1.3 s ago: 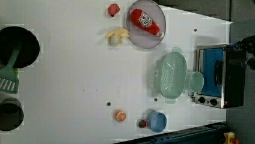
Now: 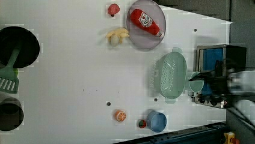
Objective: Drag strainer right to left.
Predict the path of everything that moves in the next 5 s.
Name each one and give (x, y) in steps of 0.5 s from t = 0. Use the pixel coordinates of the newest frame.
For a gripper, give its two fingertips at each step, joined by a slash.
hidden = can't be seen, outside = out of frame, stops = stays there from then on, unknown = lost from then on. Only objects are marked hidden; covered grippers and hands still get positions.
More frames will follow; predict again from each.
green oval strainer: (170, 75) (170, 75) (169, 75) (166, 75) (158, 75) (149, 75) (135, 75) (122, 76) (112, 75) (104, 76) (100, 77)
black robot gripper: (189, 80)/(198, 99) (171, 74)/(176, 90) (161, 69)/(163, 85) (152, 71)/(152, 88) (145, 71)/(146, 88) (136, 71)/(137, 89) (123, 71)/(123, 90) (106, 70)/(106, 90) (96, 69)/(96, 90) (88, 70)/(89, 90) (98, 67)/(102, 87)

